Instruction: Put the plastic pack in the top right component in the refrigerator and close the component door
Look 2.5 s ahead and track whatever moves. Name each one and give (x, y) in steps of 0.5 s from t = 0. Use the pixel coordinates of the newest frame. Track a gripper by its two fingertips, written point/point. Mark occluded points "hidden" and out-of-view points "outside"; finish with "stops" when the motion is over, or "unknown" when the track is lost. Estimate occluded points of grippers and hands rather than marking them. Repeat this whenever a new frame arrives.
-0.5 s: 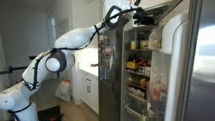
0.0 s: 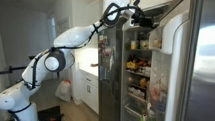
clear plastic compartment door: (158, 28) (156, 38) stops
gripper: (156, 28)/(156, 28) (155, 33)/(155, 33) (150, 39)/(149, 39) (132, 41)/(132, 41) (117, 43)/(117, 43) (106, 46)/(105, 46)

